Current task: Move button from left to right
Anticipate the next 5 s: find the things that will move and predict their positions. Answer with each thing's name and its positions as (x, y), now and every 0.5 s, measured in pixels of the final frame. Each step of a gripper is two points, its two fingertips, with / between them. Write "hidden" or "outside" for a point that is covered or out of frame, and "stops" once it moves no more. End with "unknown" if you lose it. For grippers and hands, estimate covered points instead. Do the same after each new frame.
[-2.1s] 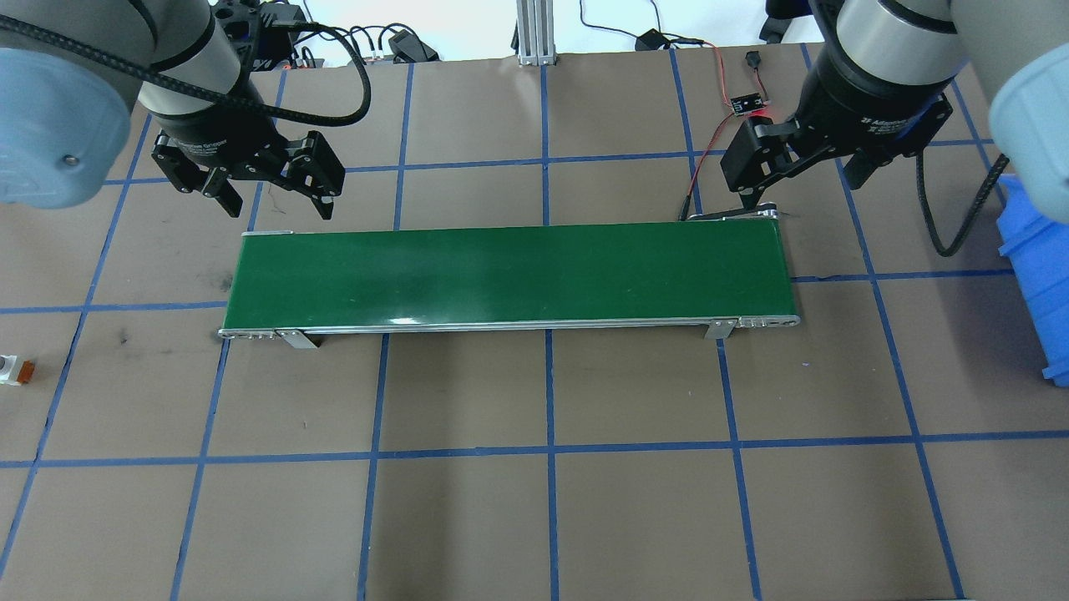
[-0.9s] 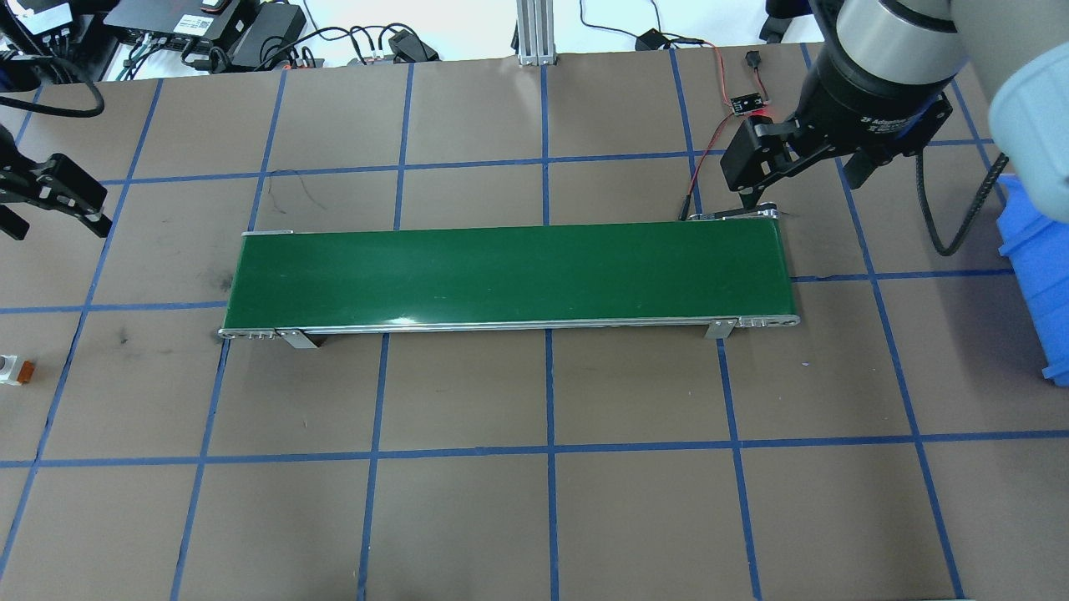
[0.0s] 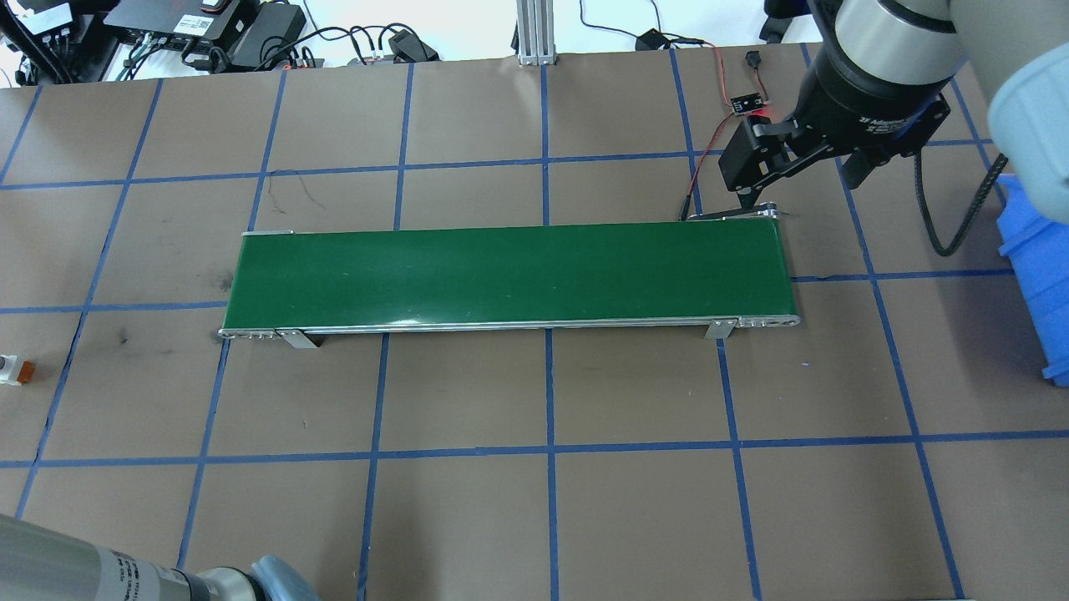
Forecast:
green push button with white and orange body: (10, 369) (10, 369) (10, 369) (10, 369) (10, 369) (10, 369) (11, 365) (13, 325) (85, 251) (202, 276) (248, 287)
robot's left gripper: outside outside/(18, 320) outside/(15, 337) outside/(35, 360) outside/(24, 375) (7, 379)/(12, 379) (6, 377)/(6, 377) outside (74, 255)/(74, 255) (205, 284)/(205, 284) (252, 296)/(252, 296)

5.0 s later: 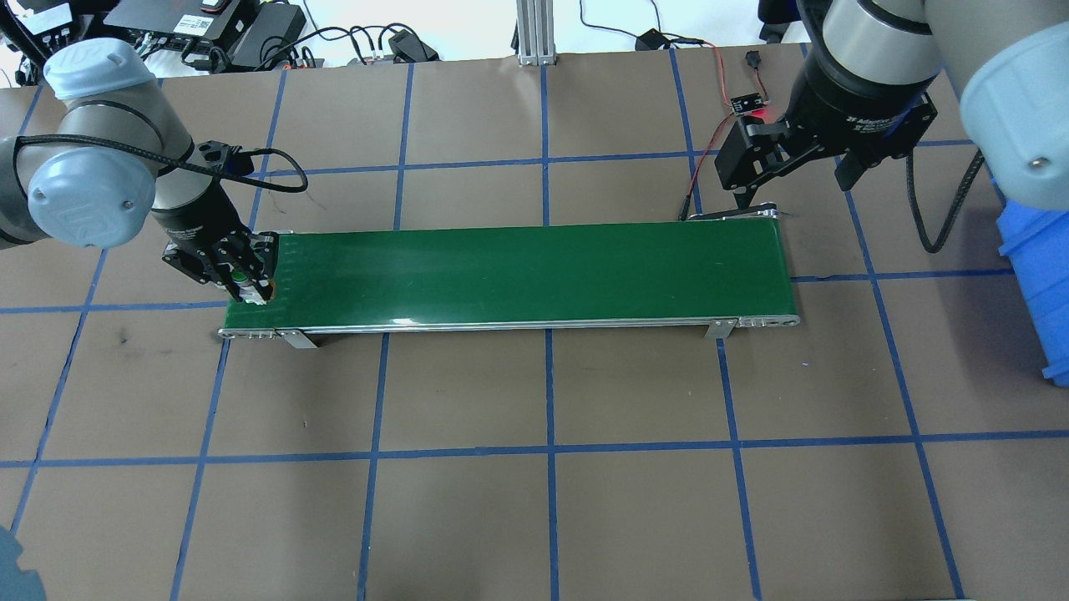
green push button with white and orange body: (251, 287) (278, 292) (287, 293) (292, 277) (302, 270) (327, 268) (360, 266) (395, 265) (430, 263) (467, 262) (503, 262)
robot's left gripper: (254, 296)/(254, 296) (280, 301)/(280, 301) (289, 301)/(290, 301) (292, 284)/(295, 283) (263, 274)/(324, 268) (273, 267)/(333, 260) (298, 231)/(359, 220) (302, 164)/(372, 157) (269, 125)/(350, 123) (251, 104)/(339, 100) (243, 100)/(332, 96)
robot's right gripper: (742, 200)/(837, 183) (742, 200)/(837, 183) (742, 200)/(837, 184) (742, 200)/(837, 184) (742, 200)/(837, 184) (743, 201)/(838, 184) (743, 200)/(838, 184) (727, 198)/(817, 183) (689, 217)/(762, 207) (676, 246)/(741, 237) (653, 241)/(717, 241)

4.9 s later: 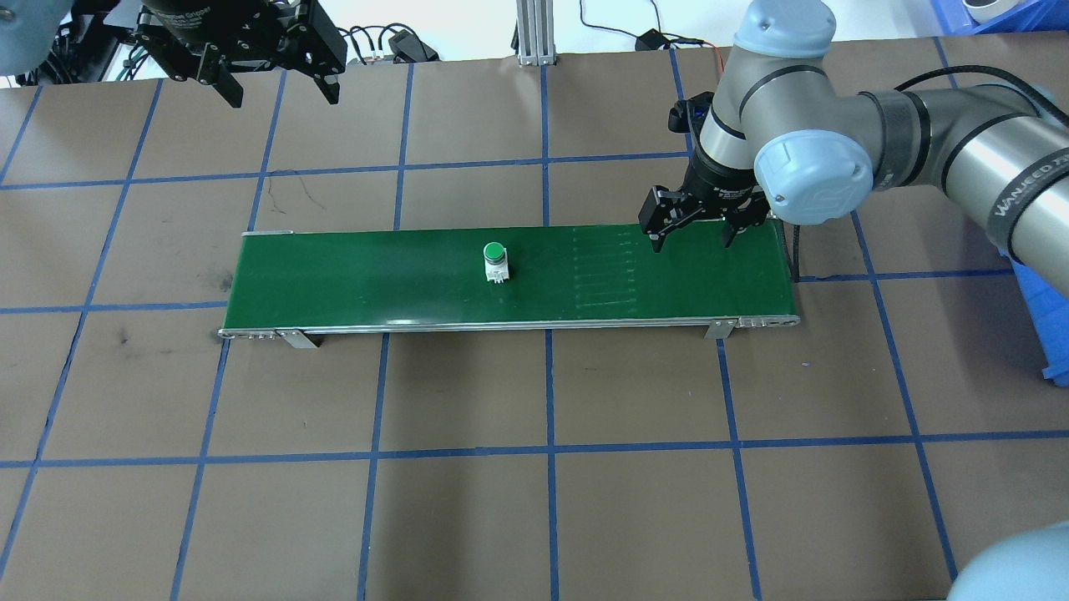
green push button with white and orange body: (496, 262) (532, 260) (568, 260) (607, 259) (646, 257) (672, 248) (772, 206) (969, 191) hidden hidden hidden
robot's right gripper: (658, 246)/(722, 242) (647, 235)/(711, 241) (639, 235)/(703, 246) (608, 229)/(673, 243) (623, 256)/(650, 260) (664, 263)/(664, 263) (758, 204)/(758, 204) (976, 183)/(976, 183) outside outside outside

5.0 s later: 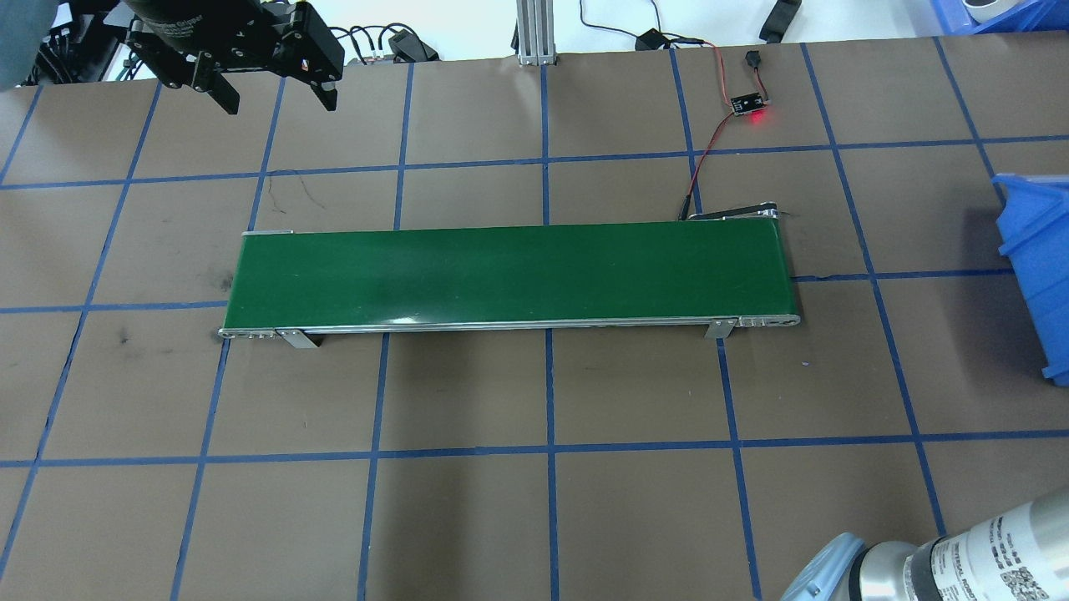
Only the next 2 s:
robot's right gripper: outside outside outside (894, 207)/(979, 182) (735, 193)/(825, 174)

